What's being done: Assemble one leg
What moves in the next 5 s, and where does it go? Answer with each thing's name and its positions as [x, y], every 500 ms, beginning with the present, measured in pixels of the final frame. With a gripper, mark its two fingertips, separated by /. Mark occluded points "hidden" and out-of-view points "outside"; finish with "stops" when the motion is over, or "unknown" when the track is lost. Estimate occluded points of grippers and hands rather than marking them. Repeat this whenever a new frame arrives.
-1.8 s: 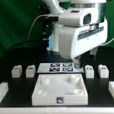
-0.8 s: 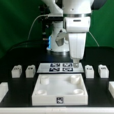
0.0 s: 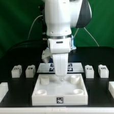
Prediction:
white square tabletop: [60, 89] [60, 89] [61, 88] [68, 91] [76, 95] [86, 96] [90, 96] stops
robot gripper: [62, 82]/[61, 71] [61, 80]/[61, 75] [61, 79]/[61, 76] [67, 82]/[67, 79] [74, 85]/[73, 82] [82, 86]/[81, 84] [86, 88]/[84, 83] [87, 92]/[83, 80] [86, 92]/[82, 80] [92, 85]/[90, 74] [99, 78]/[107, 69]

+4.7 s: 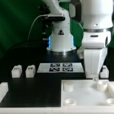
white table leg with markers: [103, 71] [103, 71] [103, 71] [103, 71] [103, 71] [103, 71] [104, 71] [106, 71] [106, 71] [104, 59] [105, 56]
robot gripper: [96, 81]/[95, 70] [102, 77]/[113, 69] [104, 74]/[113, 69] [101, 69]/[113, 68] [100, 71]/[113, 69] [98, 72]/[113, 71] [100, 73]/[113, 72] [102, 73]/[111, 72] [102, 73]/[111, 72] [101, 59]/[110, 58] [101, 52]/[112, 51]

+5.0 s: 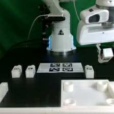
white table leg with markers: [105, 56] [100, 55] [104, 57] [109, 67] [113, 74] [111, 80] [113, 87] [113, 89] stops
robot gripper: [101, 52]/[112, 51] [94, 46]/[108, 44] [96, 47]/[110, 45] [102, 56]/[113, 54] [106, 62]/[113, 60] [103, 69]/[113, 67] [105, 75]/[113, 73] [106, 79]/[113, 77] [103, 81]/[113, 78] [100, 82]/[113, 78] [99, 82]/[113, 78]

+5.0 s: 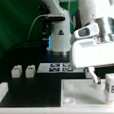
robot gripper: [99, 82]/[113, 78] [97, 84]/[113, 79] [101, 84]/[113, 77] [107, 83]/[113, 79] [106, 83]/[113, 81] [104, 81]/[113, 84] [110, 80]/[113, 85] [111, 78]/[113, 87] [103, 80]/[113, 86] [104, 81]/[113, 87] [106, 82]/[113, 87]

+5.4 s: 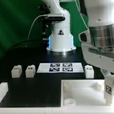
robot gripper: [107, 82]/[113, 87] [109, 82]/[113, 90] [105, 82]/[113, 89] [103, 84]/[113, 86] [104, 84]/[113, 86] [106, 83]/[113, 87] [107, 81]/[113, 89] [105, 80]/[113, 90] [100, 82]/[113, 86] [100, 87]/[113, 86] [102, 87]/[113, 87]

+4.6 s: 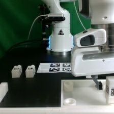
robot gripper: [100, 88]/[113, 86] [103, 86]/[113, 87] [105, 83]/[113, 90] [105, 82]/[113, 92] [102, 83]/[113, 91] [102, 84]/[113, 90] [103, 85]/[113, 90] [104, 86]/[113, 91] [108, 85]/[113, 93] [104, 84]/[113, 93] [97, 87]/[113, 90]

